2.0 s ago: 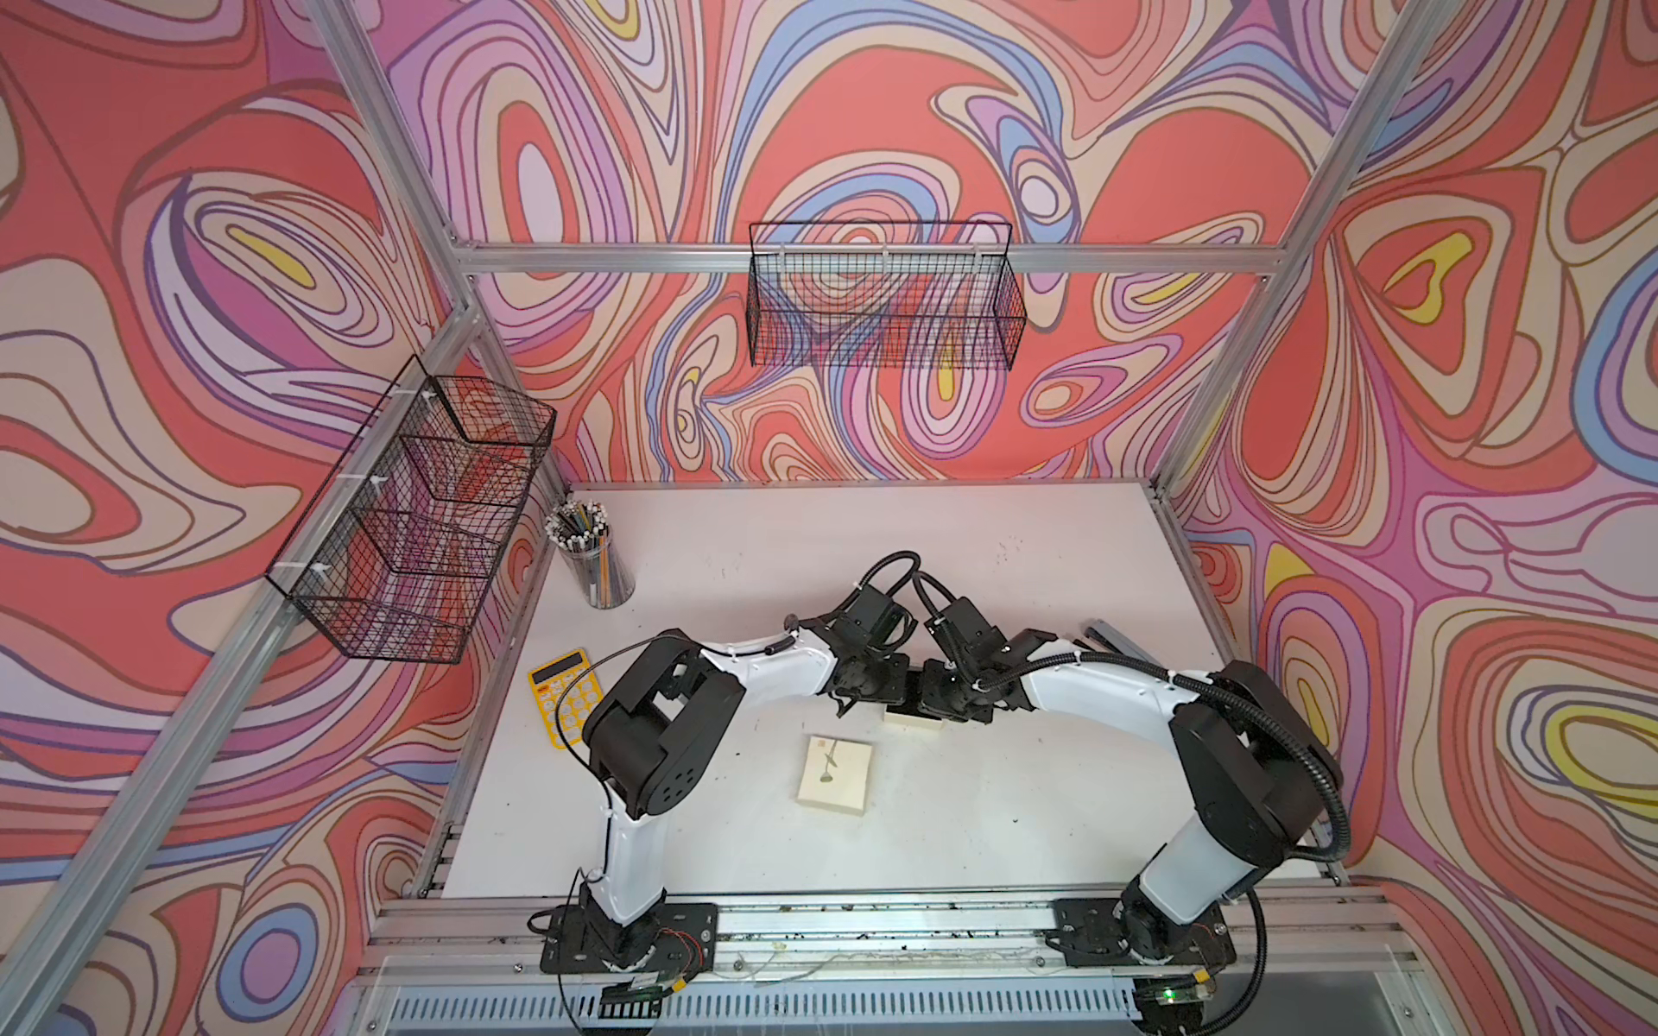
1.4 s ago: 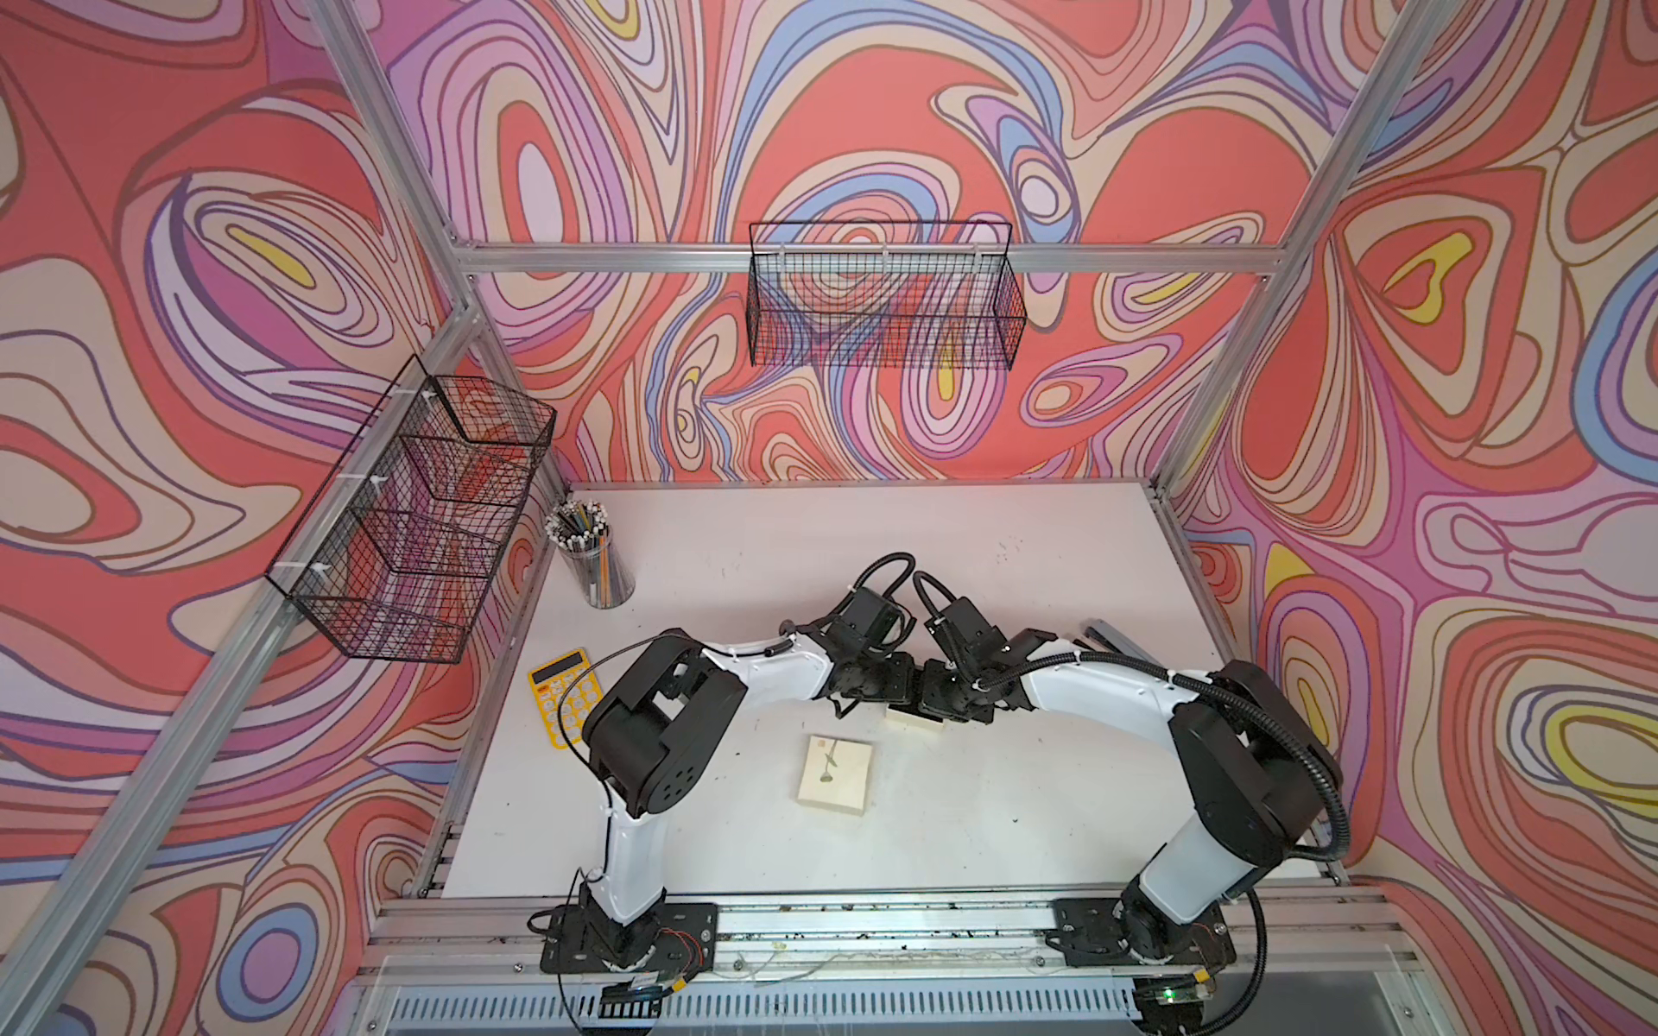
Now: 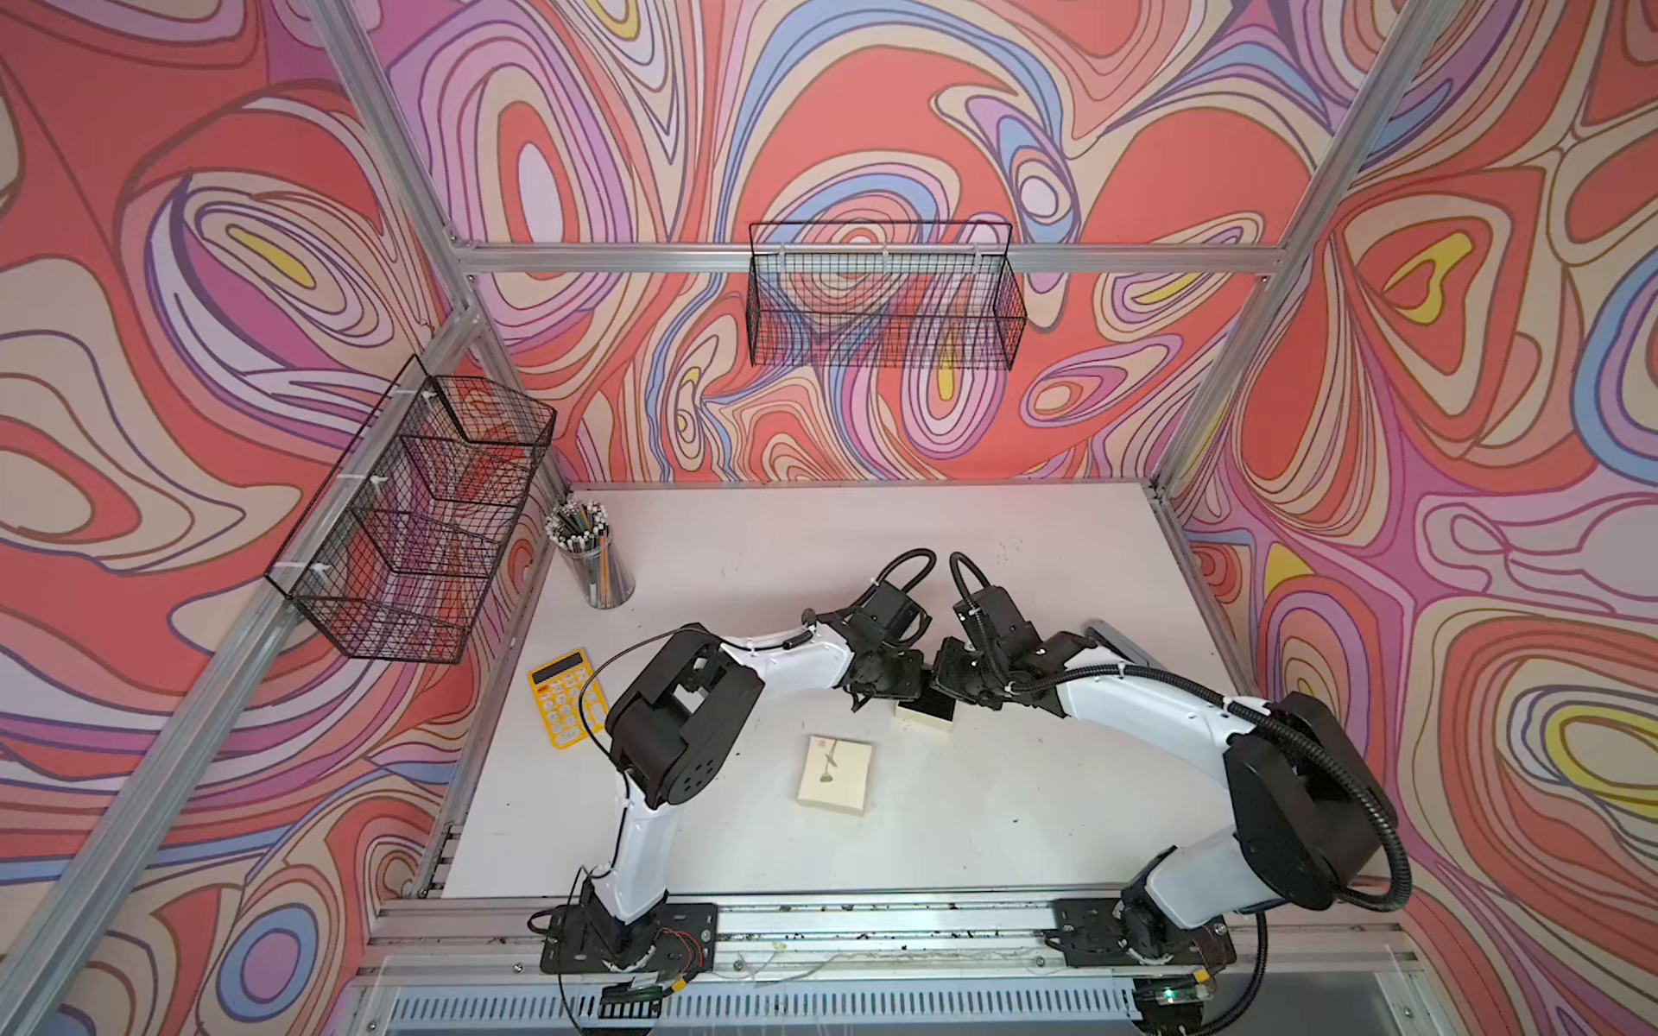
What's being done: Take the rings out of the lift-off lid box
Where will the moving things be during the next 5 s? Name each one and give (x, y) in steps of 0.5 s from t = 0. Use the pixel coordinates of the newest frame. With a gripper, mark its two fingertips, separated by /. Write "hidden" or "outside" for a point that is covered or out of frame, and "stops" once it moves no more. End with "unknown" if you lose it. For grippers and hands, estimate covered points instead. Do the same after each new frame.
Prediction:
cream lift-off box lid: hidden (1005, 676) (1005, 676) (1005, 676) (1004, 677) (1003, 679) (1003, 677) (991, 673) (935, 679) (902, 691) (897, 699)
robot's left gripper: (906, 688)/(921, 689) (880, 695)/(899, 697) (866, 689)/(890, 692) (864, 683)/(893, 687) (846, 672)/(897, 682) (836, 672)/(892, 684) (835, 673)/(891, 685) (820, 666)/(878, 676) (780, 664)/(841, 665) stops
robot's right gripper: (936, 677)/(936, 677) (946, 646)/(946, 646) (951, 656)/(951, 656) (939, 651)/(965, 658) (965, 644)/(1024, 660) (981, 663)/(1039, 680) (977, 666)/(1031, 685) (976, 661)/(1029, 680) (893, 671)/(948, 682) (870, 690)/(925, 698) (874, 695)/(930, 702)

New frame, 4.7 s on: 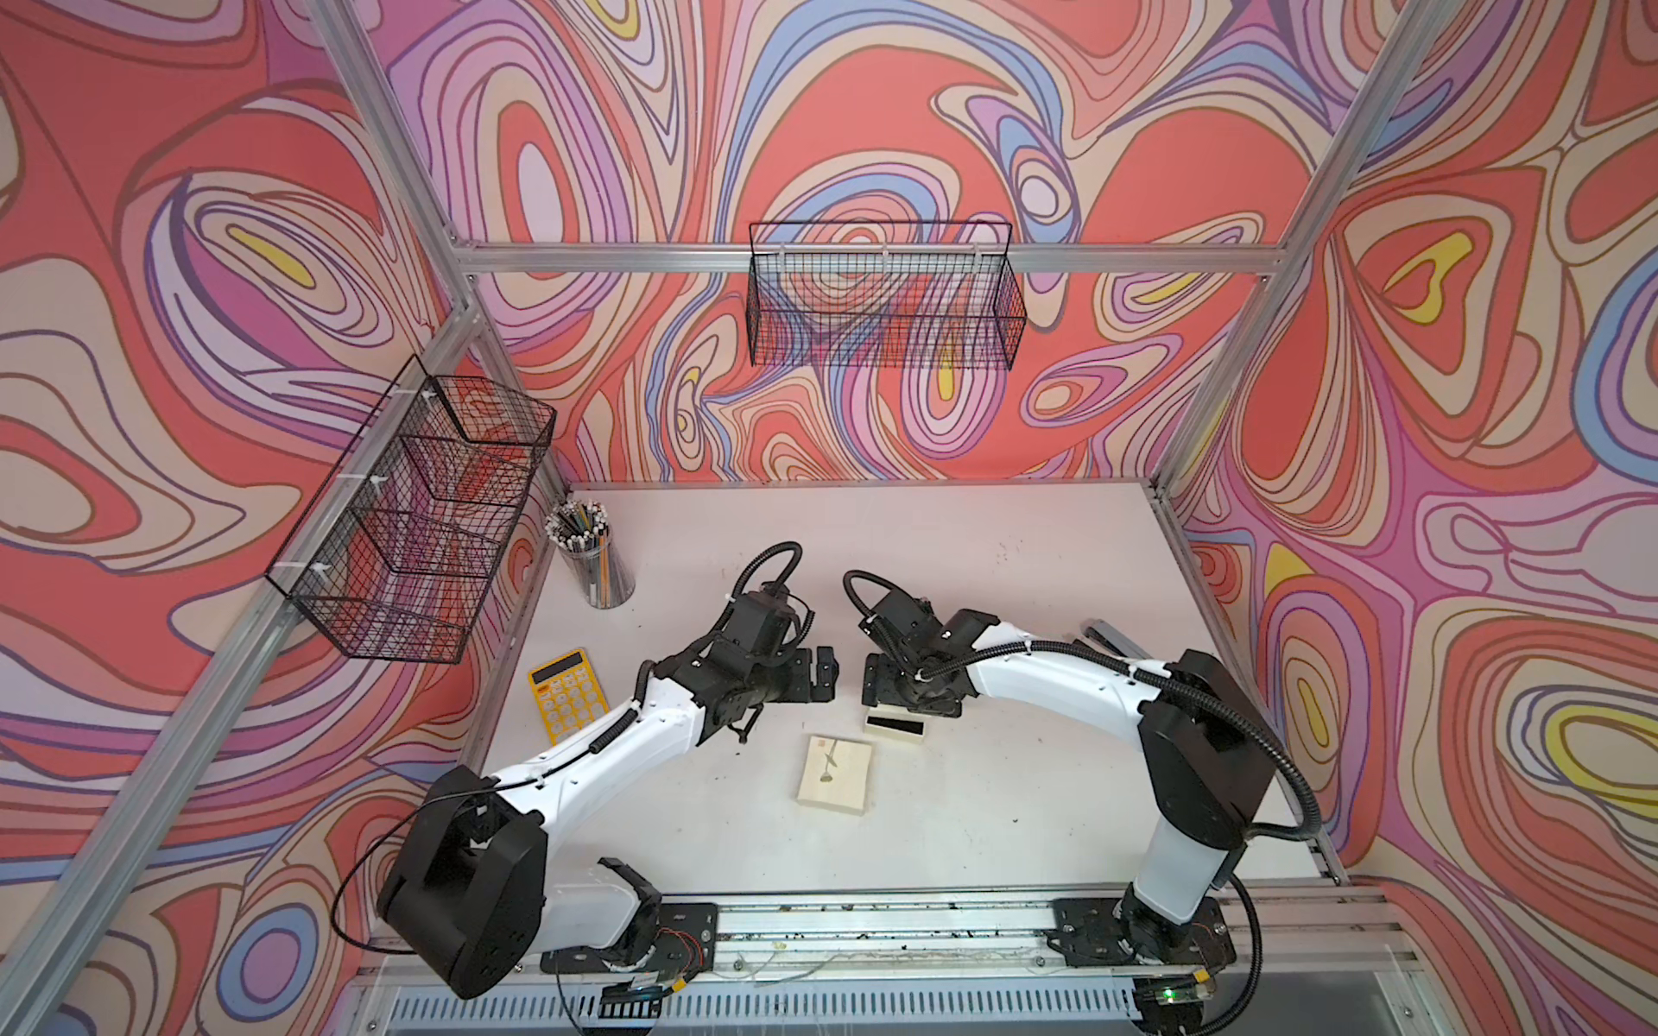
robot's right gripper: (871, 692)/(926, 700) (872, 695)/(927, 703) (869, 698)/(925, 708) (869, 701)/(925, 712) (869, 702)/(925, 714) (865, 697)/(921, 711) (862, 695)/(922, 711) (881, 674)/(914, 684) (868, 696)/(888, 701) (880, 687)/(902, 695) (895, 677)/(943, 687)

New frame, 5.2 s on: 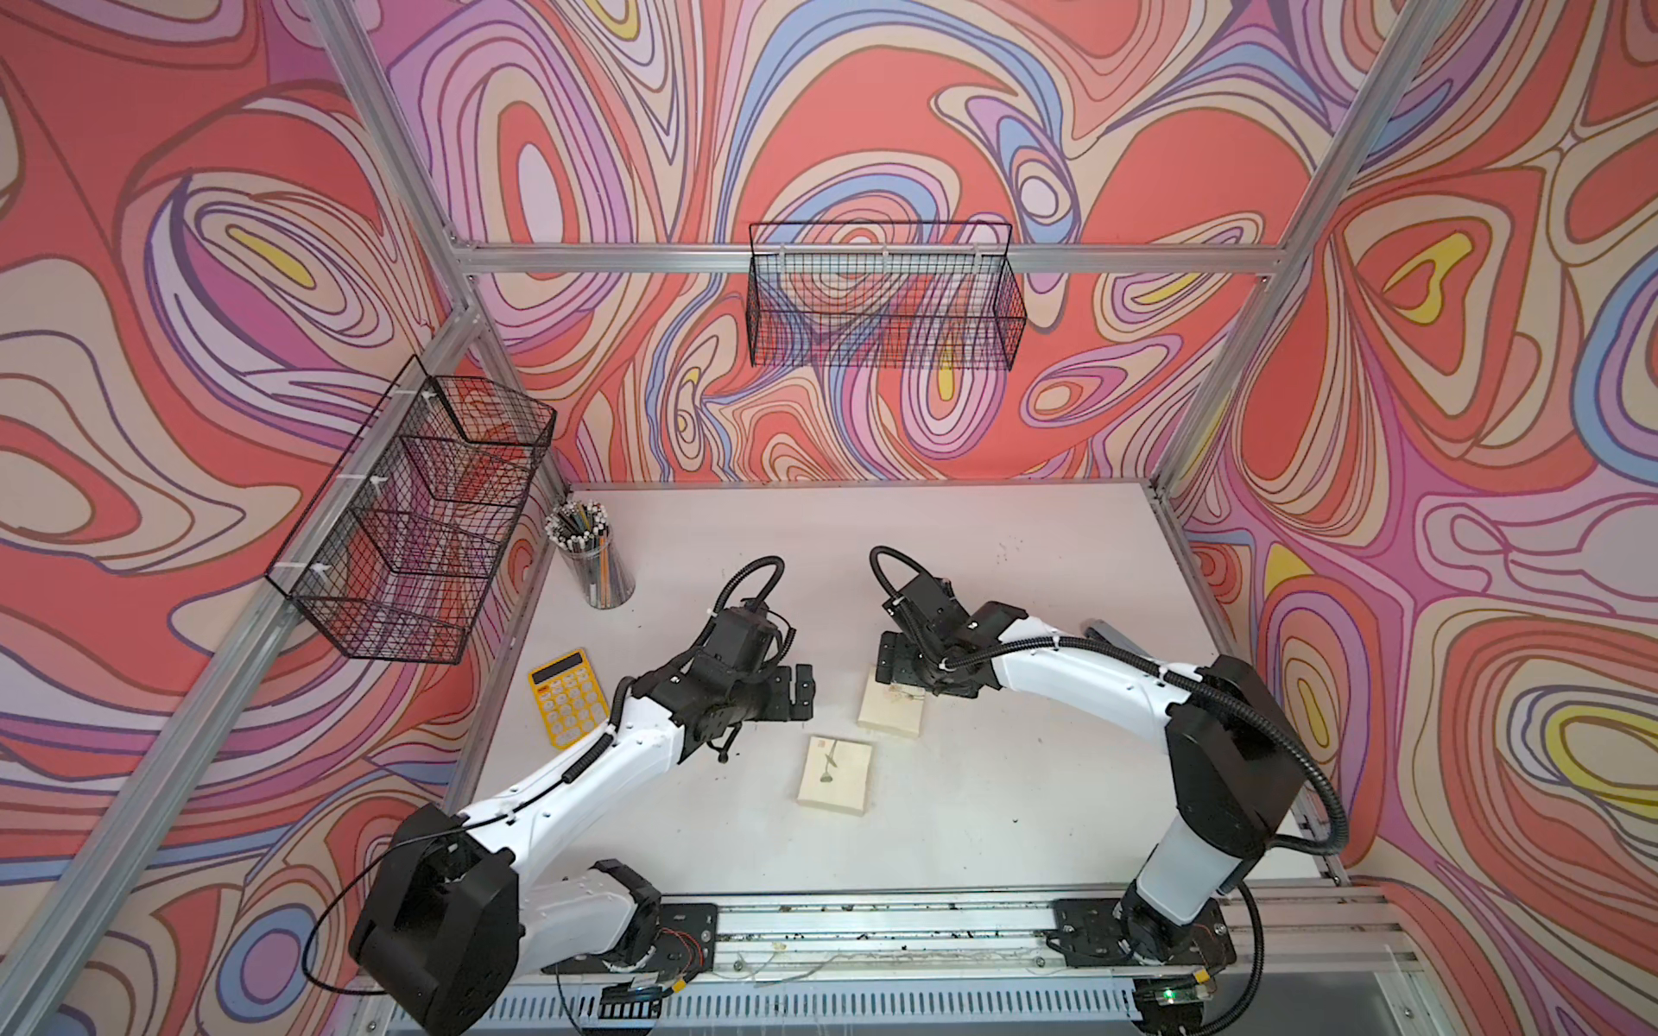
cream lift-off box lid: (894, 702) (894, 702) (894, 702) (894, 702) (894, 702) (894, 702) (905, 697) (922, 690) stops
cream lift-off box lid: (834, 772) (834, 772) (835, 773) (837, 774) (833, 773) (827, 757) (841, 730) (863, 708) (857, 697) stops
robot's left gripper: (749, 688)/(813, 687) (772, 735)/(838, 743) (792, 763)/(859, 773) (801, 757)/(867, 773) (800, 758)/(865, 775) (784, 749)/(844, 756) (814, 708)/(870, 719) (836, 698)/(891, 711) (831, 682)/(886, 691) (836, 686)/(889, 688) (845, 689)/(897, 685)
robot's right gripper: (884, 664)/(942, 675) (905, 667)/(964, 676) (919, 677)/(978, 687) (922, 683)/(981, 693) (922, 684)/(981, 694) (921, 684)/(980, 694) (924, 680)/(983, 691) (942, 691)/(1001, 705) (922, 700)/(974, 718) (901, 694)/(944, 711) (899, 696)/(941, 713)

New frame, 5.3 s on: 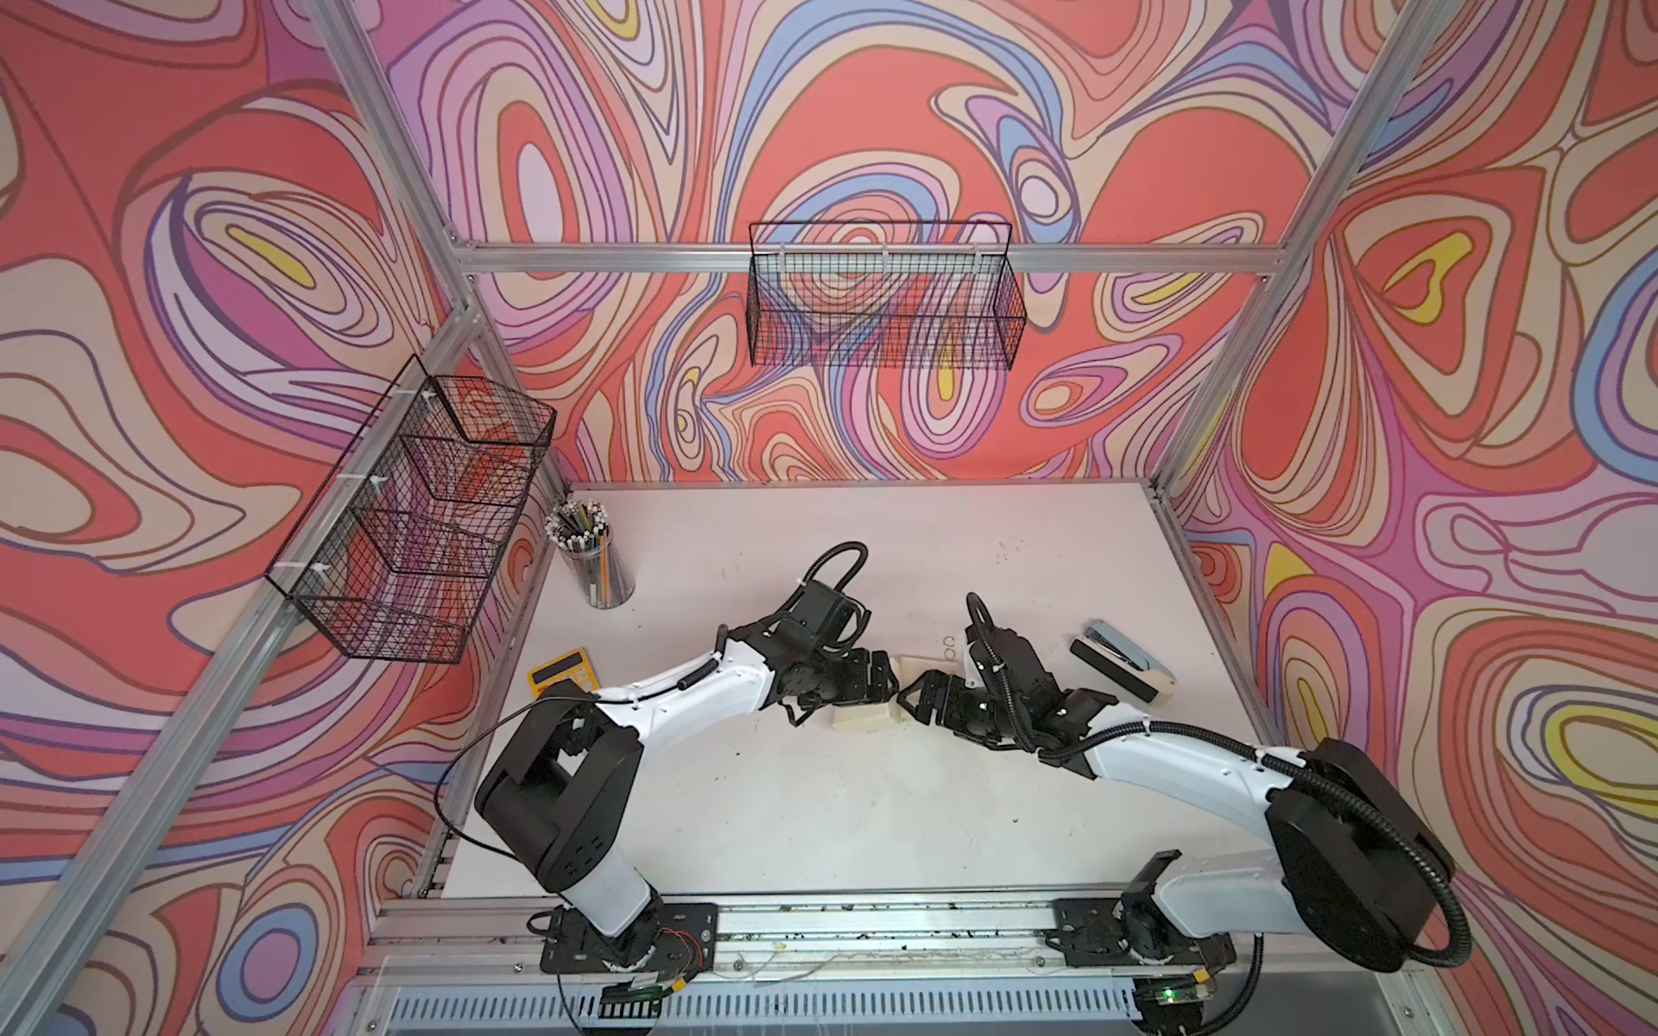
cream lift-off box lid: (860, 694) (860, 694) (858, 697) (855, 699) (853, 699) (852, 699) (851, 700) (853, 701) (855, 702) (846, 705) (826, 701)
robot's left gripper: (846, 694)/(897, 688) (846, 695)/(896, 687) (841, 698)/(890, 686) (837, 702)/(885, 688) (835, 703)/(883, 687) (834, 703)/(881, 686) (832, 697)/(879, 679) (849, 690)/(893, 674) (845, 703)/(889, 688) (839, 705)/(884, 693) (811, 703)/(860, 690)

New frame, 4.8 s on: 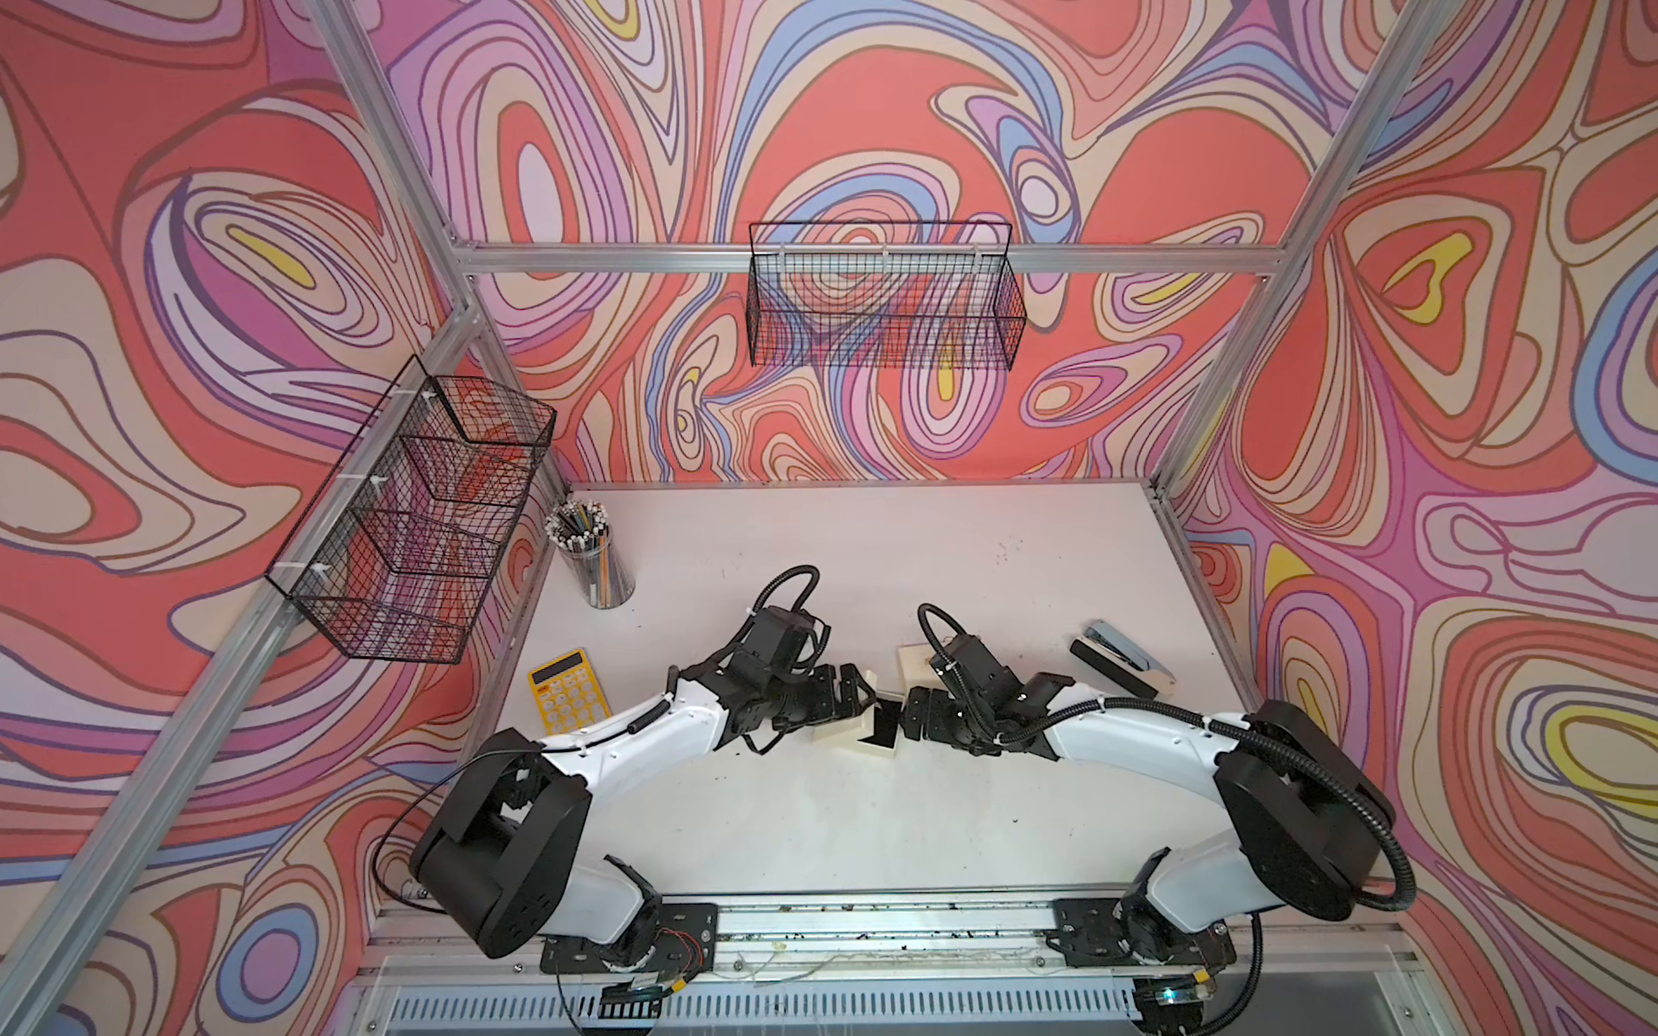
cream lift-off box lid: (842, 707) (808, 694) (780, 663) (753, 665) (744, 677) (746, 686) (746, 686) hidden hidden hidden hidden
robot's left gripper: (825, 710)/(873, 698) (792, 692)/(841, 676) (762, 660)/(811, 641) (728, 659)/(780, 638) (713, 683)/(766, 664) (711, 669)/(769, 650) (755, 654)/(818, 651) (750, 689)/(812, 688) stops
robot's right gripper: (902, 719)/(955, 731) (904, 698)/(958, 709) (908, 685)/(961, 693) (922, 685)/(976, 691) (928, 684)/(982, 689) (931, 691)/(986, 696) (921, 679)/(972, 681) (896, 678)/(914, 675) (883, 702)/(898, 697) (877, 708)/(892, 702) (884, 725)/(896, 722)

